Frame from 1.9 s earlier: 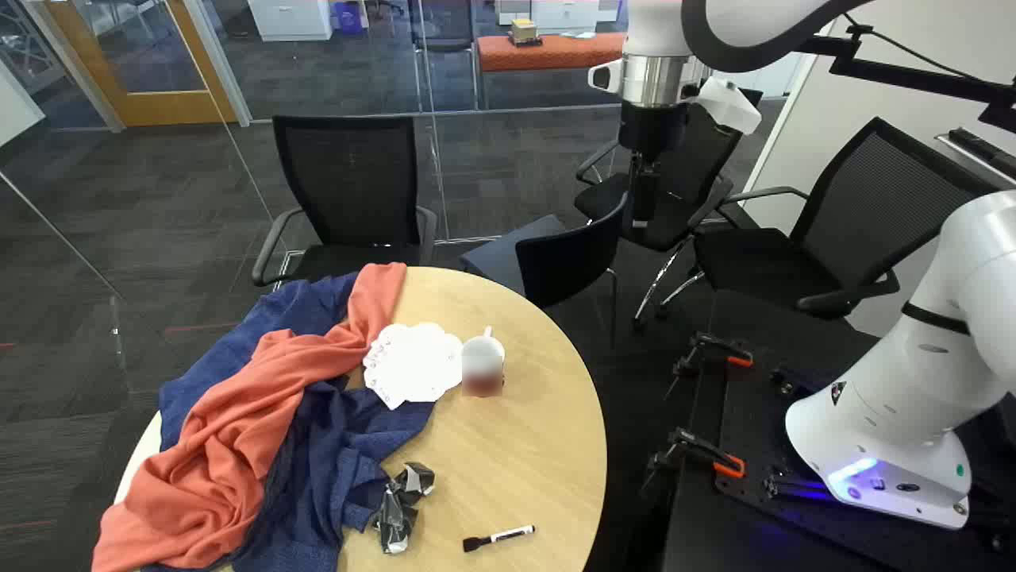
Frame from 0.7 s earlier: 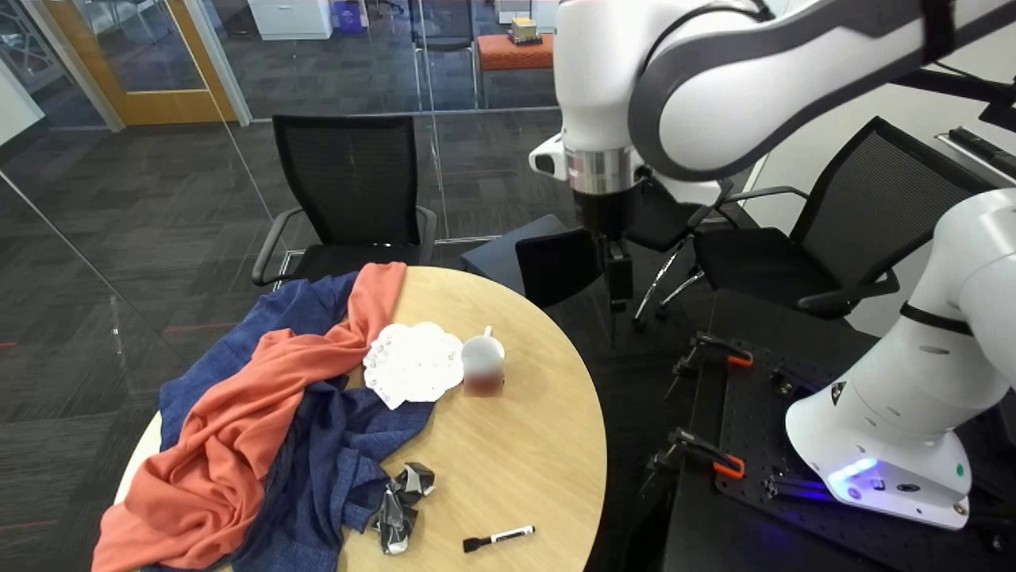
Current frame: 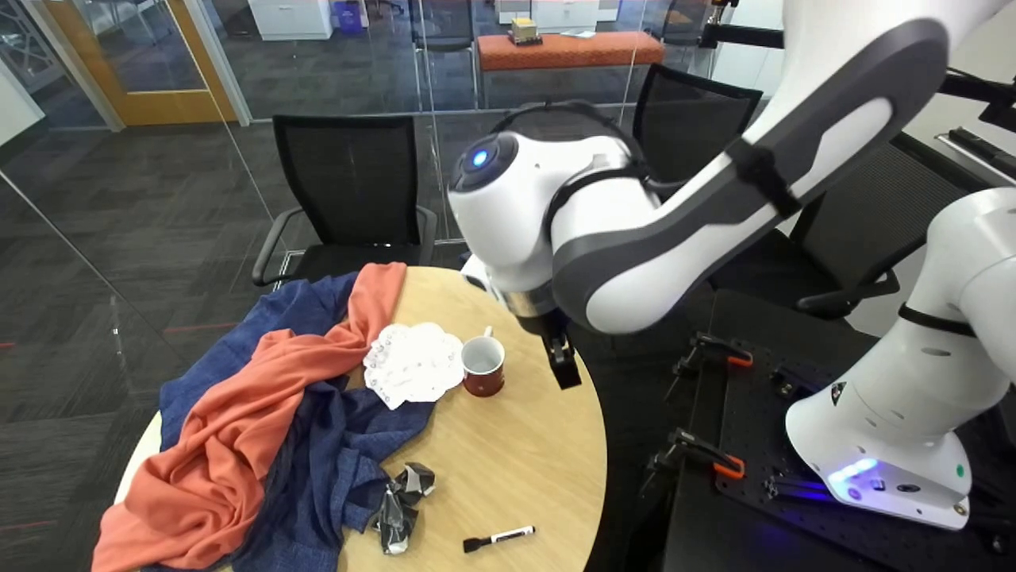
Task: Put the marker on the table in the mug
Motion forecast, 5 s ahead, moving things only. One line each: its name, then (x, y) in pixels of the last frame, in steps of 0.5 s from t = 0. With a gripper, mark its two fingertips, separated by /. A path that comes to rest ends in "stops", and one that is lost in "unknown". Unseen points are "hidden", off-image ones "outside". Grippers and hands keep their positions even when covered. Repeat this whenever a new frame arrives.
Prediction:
gripper: (555, 330)/(570, 380) (528, 383)/(546, 436) (520, 400)/(539, 454) (519, 416)/(542, 470) (503, 458)/(529, 513) (492, 478)/(514, 532) (482, 492)/(503, 545) (484, 496)/(505, 549) (483, 507)/(504, 560) (487, 521)/(500, 552) (488, 533)/(491, 539)

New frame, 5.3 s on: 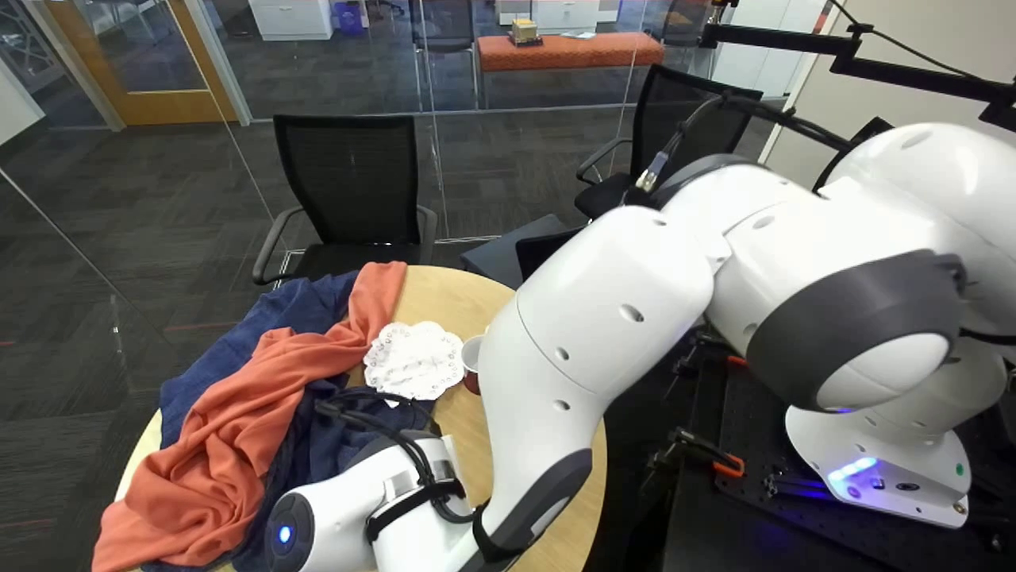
black and white marker: hidden hidden (475, 394) (487, 383) (478, 361) (472, 337) (475, 337) (482, 345) (486, 355) (487, 363) hidden
gripper: (456, 517)/(458, 523) (426, 450)/(427, 458) (451, 386)/(450, 393) (463, 380)/(462, 387) (456, 353)/(455, 359) (452, 318)/(449, 323) (455, 315)/(452, 320) (461, 322)/(458, 327) (468, 334)/(465, 338) (474, 346)/(471, 350) (482, 337)/(465, 357)

